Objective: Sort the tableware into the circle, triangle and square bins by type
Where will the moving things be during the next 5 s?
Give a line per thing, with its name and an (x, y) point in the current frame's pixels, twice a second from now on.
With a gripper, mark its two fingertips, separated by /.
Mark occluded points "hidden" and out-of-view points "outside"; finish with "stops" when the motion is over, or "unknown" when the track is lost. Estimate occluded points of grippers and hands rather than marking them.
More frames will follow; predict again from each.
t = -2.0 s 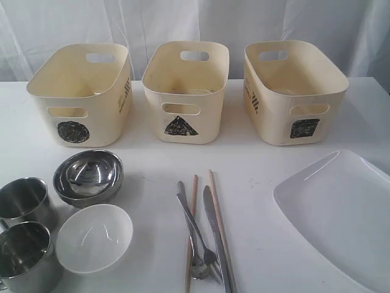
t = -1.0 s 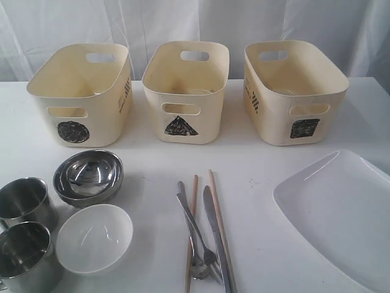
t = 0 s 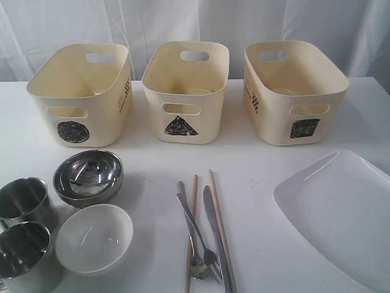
steel mug with wire handle: (26, 206) (26, 206) (26, 206) (26, 206) (26, 206) (29, 190) (32, 174) (36, 130) (41, 64) (55, 48) (68, 59)
steel bowl: (88, 178) (88, 178) (88, 178) (88, 178) (88, 178) (93, 175) (98, 173) (101, 171) stops
robot's left gripper: outside outside/(10, 167) outside/(19, 178) outside/(36, 187) (3, 196)/(40, 196) (13, 195)/(30, 195) (19, 195)/(24, 195) (12, 105)/(17, 105) (15, 36)/(20, 36) (35, 35)/(40, 35) (52, 48)/(56, 47)

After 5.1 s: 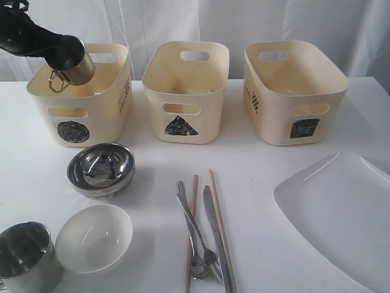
steel mug with wire handle: (70, 62) (76, 79) (77, 86) (78, 92) (79, 96) stops
robot's left gripper: (54, 51)/(59, 51) (59, 68)/(67, 67) (55, 60)/(79, 56) (23, 43)/(51, 43) outside/(19, 101) outside/(4, 152) outside/(15, 197) outside/(21, 200) outside/(26, 219) outside/(27, 225) outside/(28, 231)

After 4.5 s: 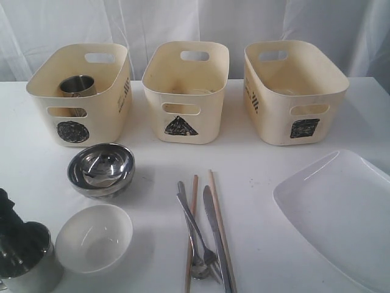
steel mug: (28, 259) (28, 259) (28, 259) (28, 259) (28, 259) (28, 260) (28, 255) (20, 194) (22, 111) (37, 53) (61, 59)
white bowl: (94, 240) (94, 240) (94, 240) (94, 240) (94, 240) (95, 240) (100, 237) (107, 234) stops
robot's left gripper: outside/(27, 225) outside/(28, 231) outside/(30, 244) outside/(29, 247) outside/(31, 250) (5, 253)/(33, 252) (18, 252)/(24, 252) (9, 181)/(15, 181) outside (29, 36)/(35, 38) (55, 42)/(60, 44)

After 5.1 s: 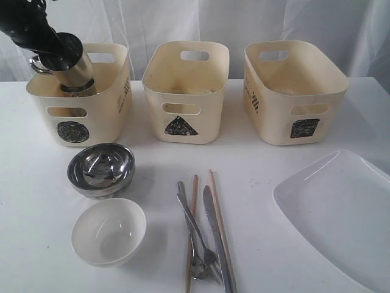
steel mug with wire handle: (79, 96) hidden hidden hidden hidden (79, 119) (79, 119) (79, 119) hidden hidden (83, 110)
steel mug: (66, 60) (69, 70) (73, 80) (76, 90) (77, 92) (79, 93) (79, 94) (79, 94) (79, 94) (78, 92) (69, 84)
cream bin with circle mark: (82, 95) (82, 95) (82, 95) (82, 95) (82, 95) (82, 95) (82, 95) (82, 95) (82, 95) (81, 93) (75, 86)
robot's left gripper: (60, 49)/(65, 51) (67, 67)/(71, 69) (68, 77)/(72, 79) (58, 72)/(81, 82) (51, 39)/(77, 48) (31, 58)/(61, 59) (39, 127)/(68, 126) (49, 157)/(77, 154) (60, 150)/(92, 146) (78, 162)/(108, 159) (83, 186)/(108, 182)

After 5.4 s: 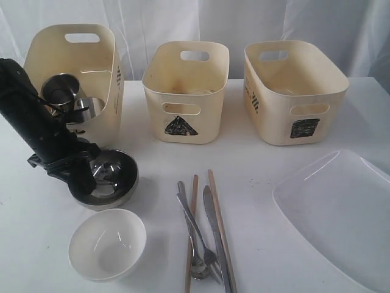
steel mug with wire handle: (86, 112) (85, 113) (85, 114) hidden hidden hidden (79, 129) stops
steel mug: (64, 93) (67, 94) (75, 101) (84, 109) (83, 109) hidden (83, 109) stops
steel bowl: (104, 179) (101, 179) (98, 176) (97, 165) (91, 142) (80, 99) (78, 60) (92, 60) (99, 80) (109, 89) (114, 94)
cream bin with circle mark: (73, 87) (77, 87) (83, 97) (88, 109) stops
robot's left gripper: (91, 190)/(101, 188) (88, 189)/(99, 188) (86, 182)/(97, 180) (85, 174)/(96, 173) (80, 150)/(91, 148) (66, 108)/(78, 108) (49, 32)/(62, 33) (77, 62)/(88, 63) (82, 76)/(93, 78) (72, 62)/(98, 64) (40, 49)/(70, 52)

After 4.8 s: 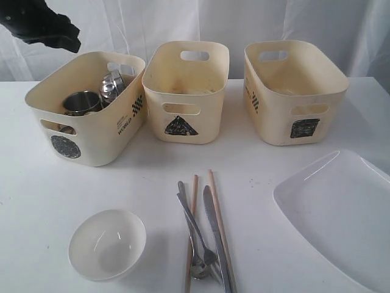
white bowl: (107, 245) (107, 245) (107, 245) (107, 245) (107, 245) (107, 245) (107, 245) (107, 245) (106, 245) (105, 244) (102, 232)
robot's left gripper: (58, 41)/(86, 44) (30, 72)/(61, 74) (48, 190)/(78, 185) (64, 207)/(93, 202) (69, 210)/(98, 206) (64, 224)/(93, 221) (80, 223)/(109, 222) (78, 233)/(107, 235) (74, 240)/(104, 242) (88, 246)/(95, 246) (90, 229)/(94, 229)

